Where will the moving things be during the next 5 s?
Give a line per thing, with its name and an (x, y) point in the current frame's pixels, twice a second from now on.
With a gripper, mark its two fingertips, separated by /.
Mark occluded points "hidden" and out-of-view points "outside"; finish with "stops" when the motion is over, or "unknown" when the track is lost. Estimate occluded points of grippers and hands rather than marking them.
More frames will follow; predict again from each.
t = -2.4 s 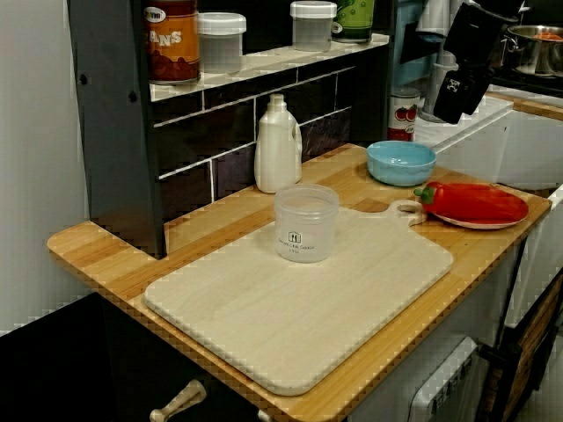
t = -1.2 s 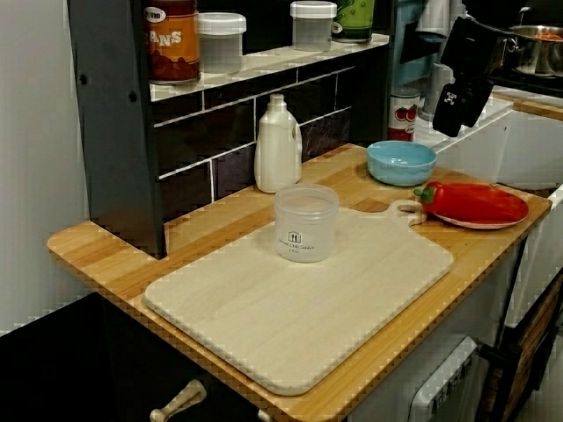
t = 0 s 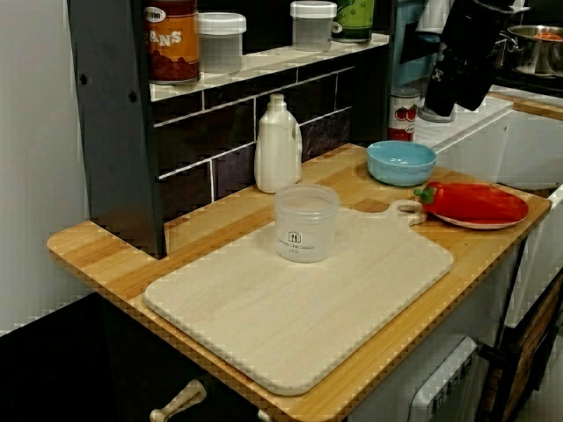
light blue bowl: (401, 163) (401, 163) (401, 163) (401, 163) (401, 163) (401, 163) (401, 163) (401, 162) (399, 158) (397, 154) (395, 149)
black robot gripper: (436, 113)/(469, 108) (426, 125)/(460, 121) (417, 134)/(452, 132) (409, 140)/(444, 138) (402, 146)/(436, 144) (398, 152)/(433, 151) (398, 159)/(434, 159) (399, 163)/(434, 164) (403, 158)/(430, 160) (407, 154)/(427, 155) (411, 149)/(423, 150)

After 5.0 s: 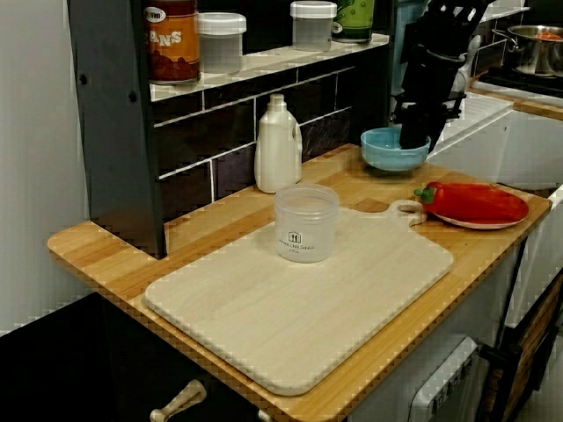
light blue bowl: (395, 149) (397, 138) (401, 125) (406, 111) (410, 100) (413, 92) (407, 87) (395, 90) (382, 93) (363, 105) (353, 115)
black robot gripper: (411, 149)/(423, 150) (414, 138)/(426, 139) (418, 125)/(431, 125) (423, 112)/(435, 111) (427, 102)/(439, 100) (430, 93)/(442, 91) (426, 88)/(437, 86) (412, 91)/(423, 88) (398, 94)/(410, 91) (379, 106)/(391, 102) (369, 116)/(382, 111)

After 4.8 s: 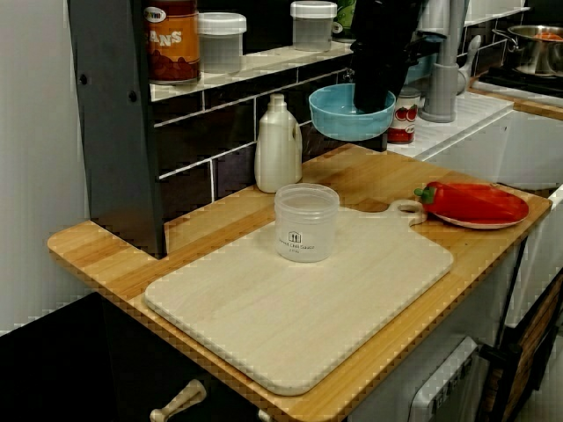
light blue bowl: (352, 112) (356, 120) (361, 129) (368, 138) (374, 148) (380, 161) (379, 168) (376, 174) (374, 180) (376, 193) (379, 206)
black robot gripper: (368, 113)/(380, 108) (372, 121)/(384, 116) (378, 129)/(390, 125) (385, 139)/(397, 134) (391, 149)/(403, 144) (396, 162)/(408, 156) (394, 169)/(407, 163) (392, 175)/(404, 169) (389, 181)/(401, 175) (383, 185)/(405, 176) (378, 188)/(409, 177)

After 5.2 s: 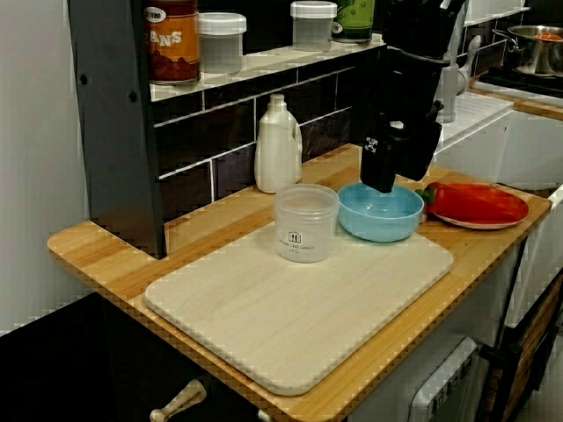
black robot gripper: (376, 190)/(411, 178) (378, 177)/(412, 166) (380, 164)/(414, 154) (378, 153)/(411, 144) (357, 153)/(391, 142) (340, 157)/(375, 146) (324, 164)/(360, 152) (308, 170)/(346, 159) (300, 174)/(337, 161) (295, 177)/(332, 164) (298, 182)/(336, 168)

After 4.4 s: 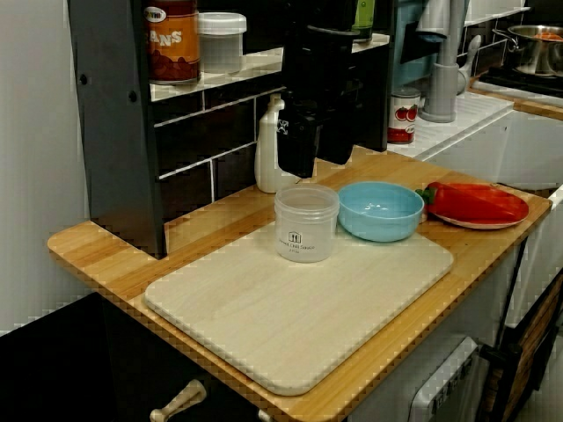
black robot gripper: (295, 176)/(332, 163) (297, 181)/(335, 167) (301, 185)/(340, 170) (303, 188)/(342, 172) (300, 192)/(338, 176) (297, 195)/(333, 180) (298, 200)/(334, 184) (300, 204)/(337, 189) (302, 209)/(339, 193) (299, 211)/(336, 195) (293, 211)/(330, 196)

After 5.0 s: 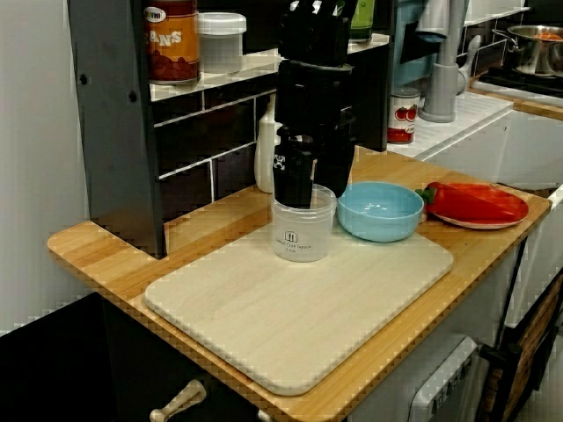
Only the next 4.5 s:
clear plastic sauce jar: (304, 222) (301, 218) (299, 214) (300, 197) (302, 179) (303, 168) (304, 157) (299, 172) (294, 187) (290, 199)
black robot gripper: (293, 211)/(330, 196) (300, 204)/(327, 194) (307, 198)/(323, 192) (311, 181)/(323, 176) (312, 162)/(325, 157) (313, 151)/(326, 146) (315, 141)/(327, 135) (310, 155)/(323, 150) (305, 170)/(318, 164) (302, 182)/(315, 175)

